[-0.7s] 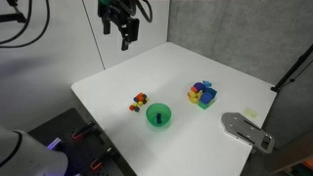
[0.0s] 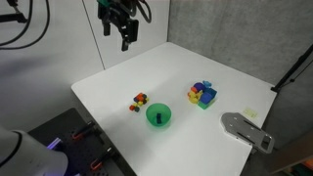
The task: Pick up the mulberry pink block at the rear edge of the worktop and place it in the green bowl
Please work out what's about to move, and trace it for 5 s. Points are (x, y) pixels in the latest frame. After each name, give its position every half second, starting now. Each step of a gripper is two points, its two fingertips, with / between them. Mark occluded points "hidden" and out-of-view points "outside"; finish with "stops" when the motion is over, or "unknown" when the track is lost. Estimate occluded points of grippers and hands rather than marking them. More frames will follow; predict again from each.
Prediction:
gripper: (123, 51)/(107, 37) (125, 57)/(109, 46) (125, 73)/(110, 63) (126, 90)/(113, 81) (128, 102)/(116, 94) (128, 105)/(118, 98) (129, 107)/(120, 100) (129, 107)/(121, 100) (130, 110)/(122, 102) (131, 113)/(124, 105) (133, 113)/(125, 106)

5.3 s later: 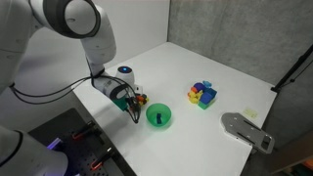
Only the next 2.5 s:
gripper: (134, 112)/(126, 105) (133, 110)/(128, 106) (135, 105)/(132, 103) (145, 102)/(142, 100) (158, 110)/(154, 106) (156, 108)/(147, 99)

